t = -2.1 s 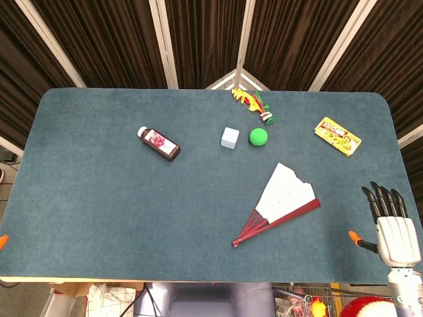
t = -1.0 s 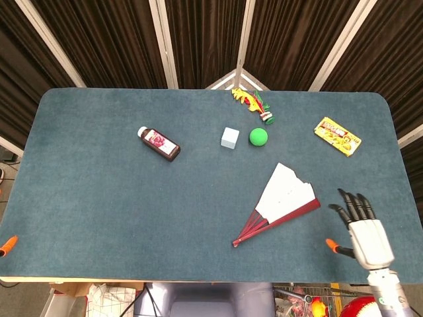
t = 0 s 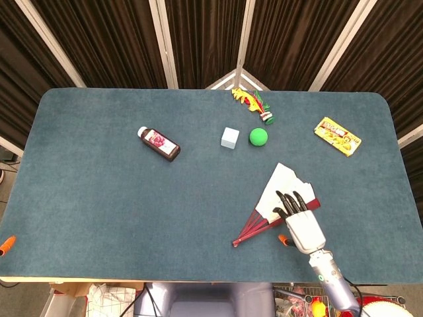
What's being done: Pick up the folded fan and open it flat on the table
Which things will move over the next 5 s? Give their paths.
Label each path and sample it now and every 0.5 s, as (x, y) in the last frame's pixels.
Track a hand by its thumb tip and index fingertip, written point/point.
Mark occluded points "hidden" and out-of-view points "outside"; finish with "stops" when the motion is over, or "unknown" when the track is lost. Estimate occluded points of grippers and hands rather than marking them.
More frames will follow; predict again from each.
white folding fan with red ribs: (281, 200) (281, 200) (281, 200) (280, 196) (282, 195) (286, 193) (281, 194) (272, 195) (254, 179) (209, 193) (176, 213)
left robot hand: (14, 237)/(0, 190) (12, 236)/(0, 189) (15, 236)/(0, 189) (16, 236)/(1, 189) (18, 236)/(3, 190) (19, 237)/(5, 190) (32, 236)/(23, 189) (54, 233)/(52, 188) (80, 223)/(77, 178) (112, 222)/(111, 178) (136, 225)/(136, 184)
right robot hand: (280, 236)/(274, 211) (279, 226)/(276, 208) (279, 225)/(277, 210) (279, 220)/(278, 211) (281, 218)/(279, 209) (282, 215)/(280, 206) (277, 208)/(276, 199) (272, 198)/(270, 190) (250, 184)/(249, 176) (208, 198)/(204, 188) (176, 218)/(170, 207)

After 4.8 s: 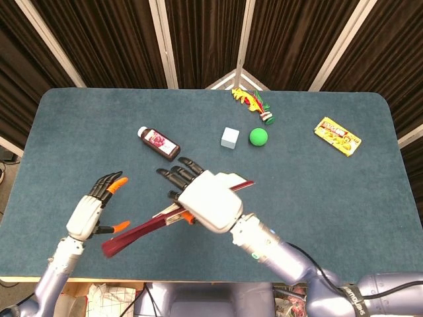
white folding fan with red ribs: (184, 209) (165, 219) (169, 219) (172, 218) (177, 209) (184, 194) (188, 172) (190, 156) (191, 153) (185, 160) (179, 166)
left robot hand: (128, 223)/(126, 179) (147, 228)/(150, 192) (167, 232)/(165, 201) (171, 227)/(167, 205) (157, 221)/(158, 205) (140, 209)/(142, 198) (122, 193)/(121, 186) (113, 187)/(111, 182) (114, 187)/(112, 183) (116, 188)/(114, 184) (117, 188)/(115, 183)
right robot hand: (183, 213)/(177, 203) (166, 224)/(159, 213) (169, 225)/(163, 214) (172, 226)/(166, 215) (180, 222)/(174, 211) (196, 209)/(191, 199) (217, 192)/(215, 182) (236, 179)/(234, 170) (243, 178)/(242, 170) (253, 186)/(245, 161) (268, 192)/(254, 150)

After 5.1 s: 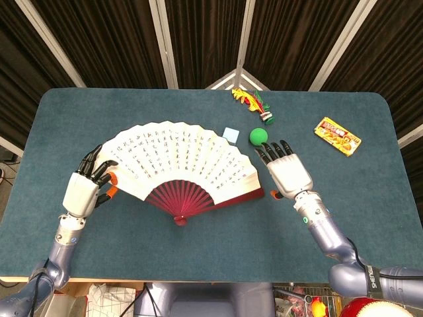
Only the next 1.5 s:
left robot hand: (117, 188)/(116, 184) (104, 187)/(102, 150) (81, 203)/(87, 162) (30, 228)/(22, 182)
right robot hand: (272, 192)/(256, 149) (280, 192)/(266, 147) (277, 192)/(264, 148) (301, 217)/(303, 172)

